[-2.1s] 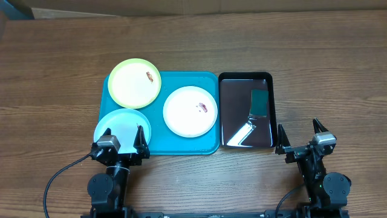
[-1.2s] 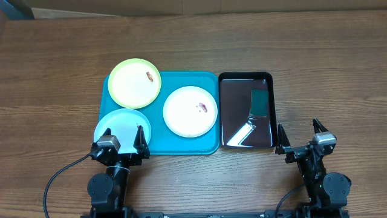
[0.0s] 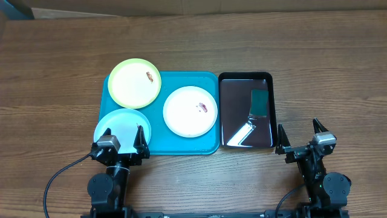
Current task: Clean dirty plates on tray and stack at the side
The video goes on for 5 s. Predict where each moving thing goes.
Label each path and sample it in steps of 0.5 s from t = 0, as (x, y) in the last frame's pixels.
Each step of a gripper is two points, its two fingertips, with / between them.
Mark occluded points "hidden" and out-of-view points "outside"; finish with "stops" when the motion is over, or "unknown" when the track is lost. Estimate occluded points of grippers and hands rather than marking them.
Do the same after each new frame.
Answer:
robot's left gripper: (110, 129)/(140, 127) (110, 129)/(140, 127) (110, 129)/(140, 127) (115, 134)/(145, 134) (110, 132)/(143, 129) (142, 119)/(144, 118) (156, 127)/(164, 125) (155, 126)/(166, 124) (152, 125)/(161, 122) (158, 125)/(165, 122) (161, 124)/(168, 121)
robot's right gripper: (280, 125)/(313, 119) (280, 125)/(313, 119) (280, 125)/(313, 119) (280, 125)/(313, 119) (280, 125)/(313, 119) (280, 125)/(313, 119) (280, 125)/(313, 119) (284, 123)/(317, 116) (276, 99)/(304, 102) (271, 100)/(291, 104) (260, 97)/(282, 98)

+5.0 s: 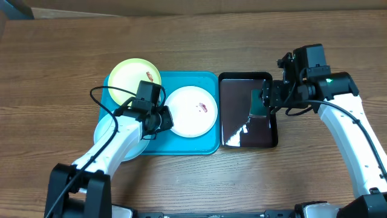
robot's left gripper: (161, 124)/(168, 121) (163, 125)/(168, 123) (164, 123)/(170, 121) (165, 124)/(168, 123) (166, 124)/(166, 124) (159, 125)/(159, 125) stops
robot's right gripper: (260, 97)/(282, 98) (262, 94)/(283, 95) (263, 94)/(284, 95) (263, 94)/(285, 95) (257, 97)/(280, 97) (249, 107)/(272, 107) (250, 101)/(271, 102) (252, 100)/(272, 101) (251, 104)/(270, 105) (252, 104)/(268, 104) (256, 104)/(272, 106)

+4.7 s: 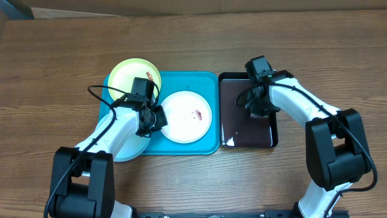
robot's right gripper: (254, 104)/(271, 105) (256, 104)/(272, 106) (256, 104)/(273, 105) (256, 97)/(272, 98) (289, 94)/(289, 94) (284, 101)/(284, 101) (278, 104)/(278, 104) (275, 105)/(279, 106) (268, 86)/(280, 89) (258, 101)/(272, 102) (256, 103)/(271, 104)

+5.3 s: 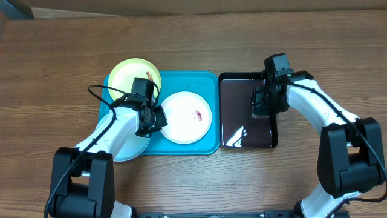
green sponge: (261, 104) (261, 104) (261, 104) (259, 104) (257, 104) (256, 104) (255, 106) (254, 104) stops
robot's right gripper: (255, 104)/(271, 106) (253, 104)/(270, 106) (254, 104)/(270, 105) (254, 104)/(270, 105) (250, 105)/(266, 105) (251, 104)/(267, 105) (252, 106)/(265, 107) (260, 107)/(260, 107) (257, 98)/(257, 98) (259, 103)/(259, 103) (256, 106)/(256, 106)

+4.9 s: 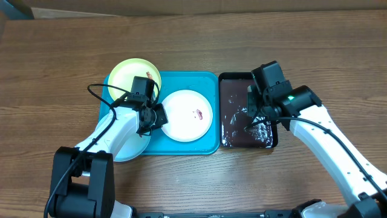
green sponge: (253, 101) (250, 105) (247, 100) (244, 94) (202, 96) (199, 109) (198, 109) (195, 110) (187, 108) (207, 92) (252, 102)
robot's right gripper: (258, 104)/(258, 104) (255, 108)/(258, 108) (253, 102)/(253, 102) (248, 97)/(248, 97) (206, 100)/(206, 100) (206, 106)/(206, 106) (203, 110)/(203, 110) (199, 111)/(199, 111) (180, 117)/(180, 117) (217, 91)/(217, 91) (256, 105)/(257, 105)

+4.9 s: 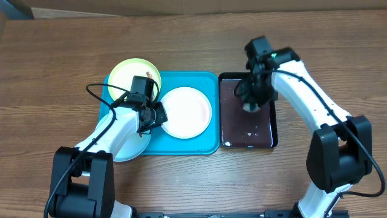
white plate: (186, 113) (186, 113) (185, 113) (184, 111) (183, 101) (190, 92) (214, 88) (234, 85) (238, 86) (242, 86) (244, 87)
robot's left gripper: (159, 120)/(159, 120) (158, 120)/(160, 119) (157, 120)/(161, 119) (159, 121)/(159, 121) (155, 104)/(155, 103) (154, 85)/(155, 85) (184, 79)/(184, 79) (213, 86)/(213, 86) (219, 84)/(219, 84) (222, 86)/(222, 86) (213, 86)/(213, 86)
robot's right gripper: (253, 102)/(253, 102) (248, 105)/(271, 105) (284, 74)/(311, 82) (299, 74)/(327, 86) stops

